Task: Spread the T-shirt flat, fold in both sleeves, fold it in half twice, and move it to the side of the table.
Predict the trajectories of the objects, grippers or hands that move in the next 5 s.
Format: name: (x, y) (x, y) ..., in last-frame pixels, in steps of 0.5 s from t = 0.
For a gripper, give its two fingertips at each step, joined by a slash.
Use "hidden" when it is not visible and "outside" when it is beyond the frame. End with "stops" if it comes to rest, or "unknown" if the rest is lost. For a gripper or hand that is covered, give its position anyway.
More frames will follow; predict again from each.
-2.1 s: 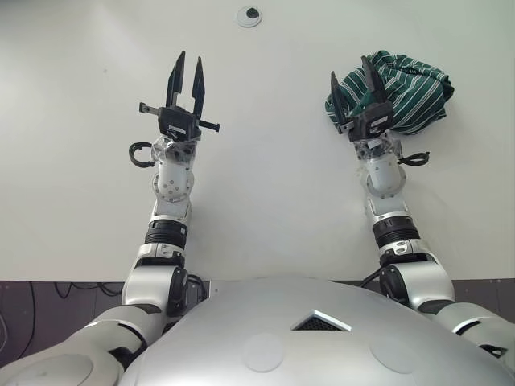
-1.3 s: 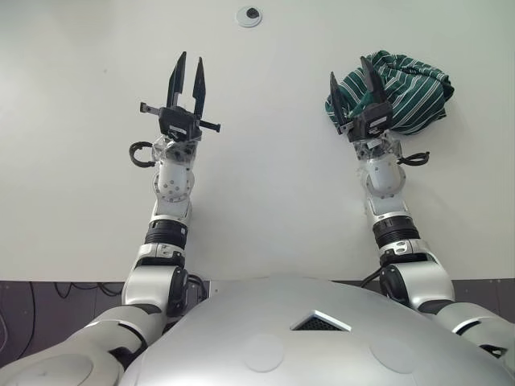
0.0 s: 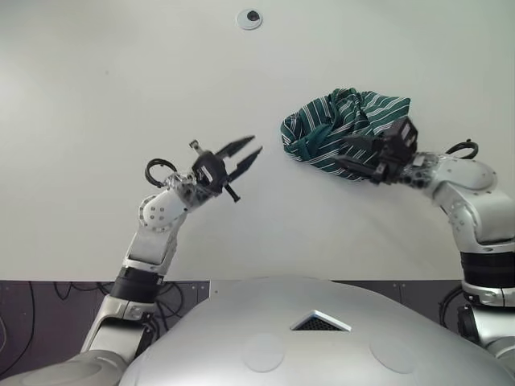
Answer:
green striped T-shirt: (349, 133) (349, 133) (349, 133) (349, 133) (349, 133) (350, 132) (350, 131) (334, 143) (314, 157) (297, 167) (294, 167)
left gripper: (255, 136)/(262, 146) (295, 156)/(299, 166) (300, 148)/(305, 157) (294, 146)/(296, 149) (291, 142)/(293, 145) (295, 138)/(298, 141) (300, 134)/(302, 137) (284, 117)/(286, 121) (263, 98)/(265, 102) (241, 106)/(242, 110) (248, 110)/(249, 114)
right gripper: (332, 158)/(341, 138) (371, 102)/(390, 82) (371, 101)/(390, 80) (370, 100)/(389, 79) (367, 100)/(387, 80) (364, 101)/(383, 82) (361, 102)/(380, 83) (345, 154)/(356, 131) (326, 219)/(328, 191) (330, 195)/(333, 163) (318, 137)/(333, 116)

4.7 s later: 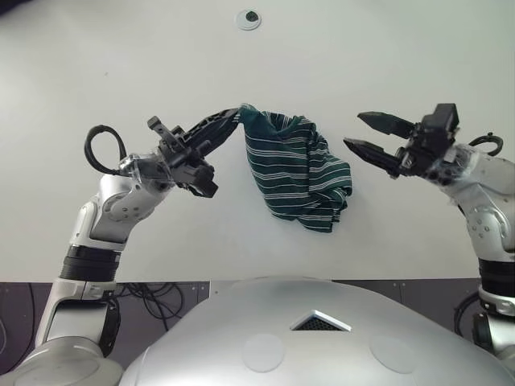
green striped T-shirt: (295, 167) (294, 167) (293, 166) (292, 165) (291, 155) (278, 53) (270, 16) (278, 11) (285, 62) (290, 154) (292, 147)
left gripper: (242, 109)/(244, 113) (251, 111)/(253, 115) (252, 111)/(253, 115) (252, 108)/(253, 112) (239, 88)/(241, 92) outside outside outside outside (226, 227)/(226, 231) (226, 243)/(226, 247)
right gripper: (344, 139)/(357, 115) (301, 135)/(316, 117) (295, 135)/(306, 121) (295, 132)/(297, 128) (308, 103)/(310, 99) outside outside outside outside (366, 236)/(366, 232) (360, 248)/(360, 244)

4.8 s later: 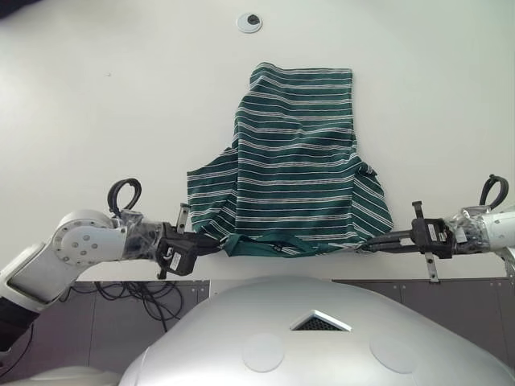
green striped T-shirt: (291, 168) (292, 115) (293, 61) (294, 8) (280, 53) (280, 154) (280, 160) (280, 163) (279, 167) (277, 179) (276, 191)
left gripper: (226, 243)/(226, 247) outside outside outside outside (216, 231)/(215, 236) (222, 226)/(221, 232) (210, 181)/(210, 192) (196, 146)/(197, 160) (177, 148)/(179, 163) (159, 150)/(160, 166)
right gripper: (360, 248)/(360, 244) outside outside outside (348, 47)/(350, 45) (343, 234)/(342, 229) (346, 240)/(342, 231) (344, 204)/(344, 191) (345, 175)/(348, 160) (354, 178)/(360, 161) (364, 182)/(373, 163)

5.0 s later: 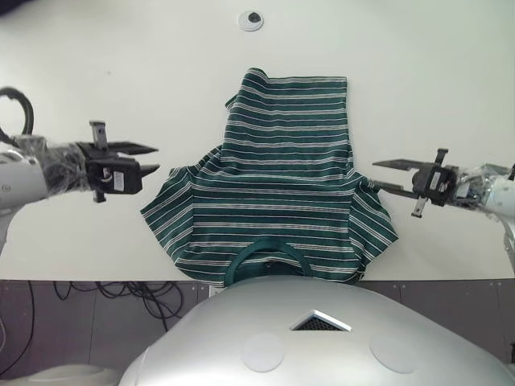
green striped T-shirt: (276, 191) (276, 190) (277, 189) (277, 185) (277, 180) stops
left gripper: (159, 150)/(160, 166) (188, 127)/(190, 139) (218, 105)/(220, 111) (215, 79)/(220, 87) (191, 52)/(200, 64) (160, 140)/(170, 153) (157, 205)/(161, 212) (150, 199)/(157, 205) (140, 195)/(149, 203) (147, 196)/(154, 203) (155, 197)/(159, 203)
right gripper: (364, 182)/(373, 163) (351, 150)/(360, 133) (339, 117)/(347, 102) (330, 96)/(339, 82) (324, 82)/(335, 68) (341, 84)/(353, 69) (353, 91)/(366, 75) (352, 92)/(365, 77) (352, 94)/(364, 78) stops

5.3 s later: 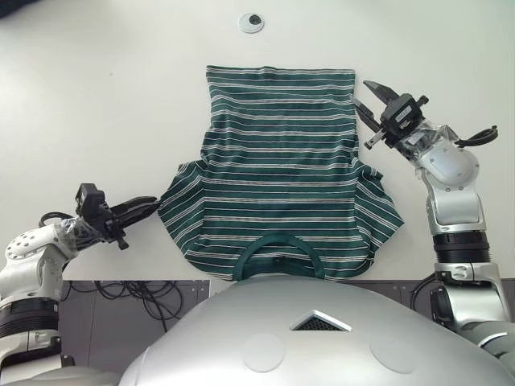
left gripper: (158, 198)/(161, 203) (163, 207)/(163, 210) (183, 203)/(184, 207) (153, 199)/(157, 206) (154, 196)/(161, 205) (175, 205)/(176, 208) (216, 202)/(218, 205) (243, 195)/(246, 201) (241, 189)/(247, 197) (229, 189)/(235, 201) (217, 190)/(224, 204)
right gripper: (351, 97)/(364, 81) (350, 97)/(363, 82) (349, 100)/(361, 84) (348, 102)/(360, 86) (348, 103)/(360, 88) (347, 105)/(360, 90) (350, 109)/(363, 95) (371, 157)/(381, 146) (398, 224)/(403, 217) (393, 220)/(397, 214) (388, 216)/(391, 212)

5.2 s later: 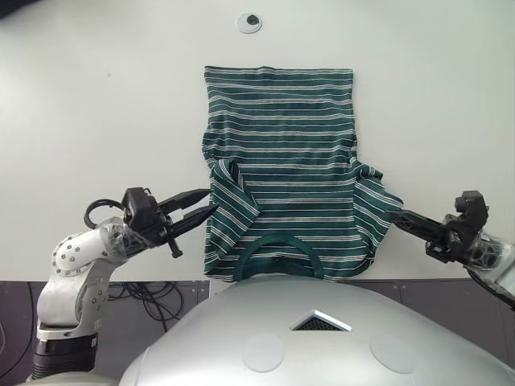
green striped T-shirt: (287, 177) (284, 175) (280, 174) (278, 174) (276, 175) (275, 177) (274, 161) (273, 140) (273, 120) (267, 124) (262, 128)
left gripper: (212, 191)/(219, 205) (205, 205)/(210, 221) (198, 220)/(200, 236) (198, 233)/(198, 249) (207, 245)/(208, 257) (217, 257)/(217, 266) (221, 216)/(222, 227) (224, 162)/(227, 176) (227, 108)/(231, 125) (211, 118)/(216, 137) (195, 128)/(200, 149)
right gripper: (386, 215)/(389, 211) (377, 226)/(379, 218) (367, 236)/(370, 226) (358, 246)/(361, 234) (350, 254)/(352, 244) (341, 261)/(342, 254) (336, 224)/(339, 214) (331, 176)/(336, 162) (326, 128)/(334, 109) (329, 153)/(336, 132) (331, 178)/(339, 156)

